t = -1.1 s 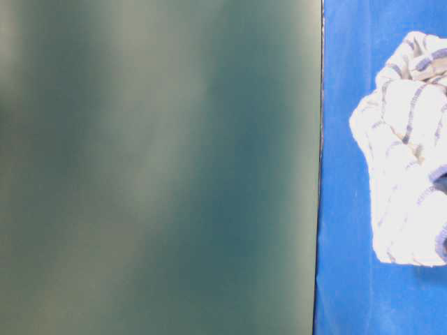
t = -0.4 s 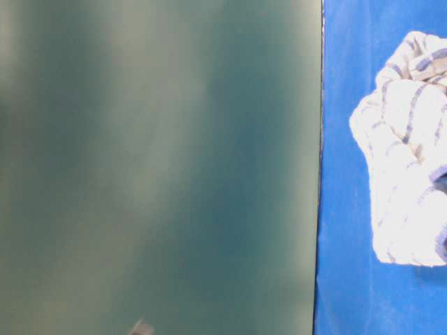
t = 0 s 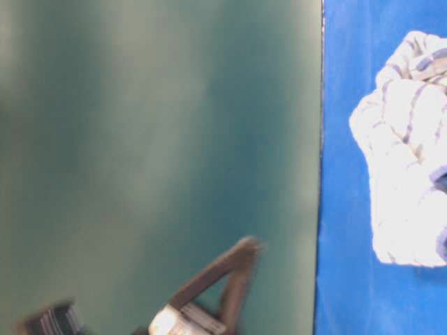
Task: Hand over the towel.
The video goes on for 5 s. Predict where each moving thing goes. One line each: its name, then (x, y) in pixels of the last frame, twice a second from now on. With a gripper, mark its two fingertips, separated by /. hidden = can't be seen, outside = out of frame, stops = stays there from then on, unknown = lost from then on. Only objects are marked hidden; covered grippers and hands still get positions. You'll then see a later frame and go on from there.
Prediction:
white towel with blue stripes: (409, 150) (409, 149) (409, 150) (324, 156) (240, 182) (221, 187) (221, 211) (220, 248) (203, 236) (211, 225) (178, 137)
left gripper: (250, 239)/(261, 246) (406, 204)/(403, 210) (422, 202)/(419, 206) (246, 195)/(243, 198) (94, 217)/(91, 219) (64, 223)/(61, 225) (63, 225)/(61, 227) (62, 228)/(60, 228) (60, 226)/(58, 228) (67, 221)/(58, 223) (57, 263)/(26, 282)
right gripper: outside outside outside outside outside outside outside (151, 229)/(161, 205) (152, 213)/(154, 206) (148, 192)/(152, 186) (114, 89)/(119, 84)

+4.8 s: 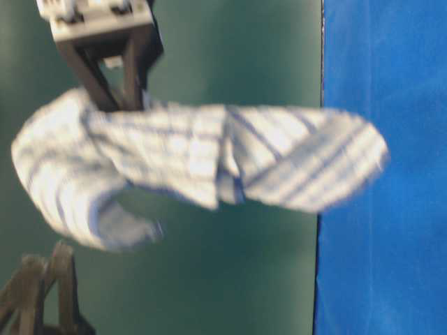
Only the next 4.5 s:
white towel with blue stripes: (184, 161) (168, 99) (331, 144) (409, 164) (410, 166) (412, 165) stops
left gripper: (64, 244)/(34, 258) (48, 295)/(14, 321) (52, 293)/(18, 319) (63, 290)/(31, 316) (64, 290)/(31, 316) (67, 291)/(36, 316) (71, 291)/(41, 316) outside outside outside
right gripper: (124, 114)/(129, 109) (98, 49)/(103, 45) (298, 115)/(299, 110) (419, 138)/(418, 132) (423, 142)/(420, 126) (282, 103)/(272, 90) (139, 64)/(121, 53) outside outside outside

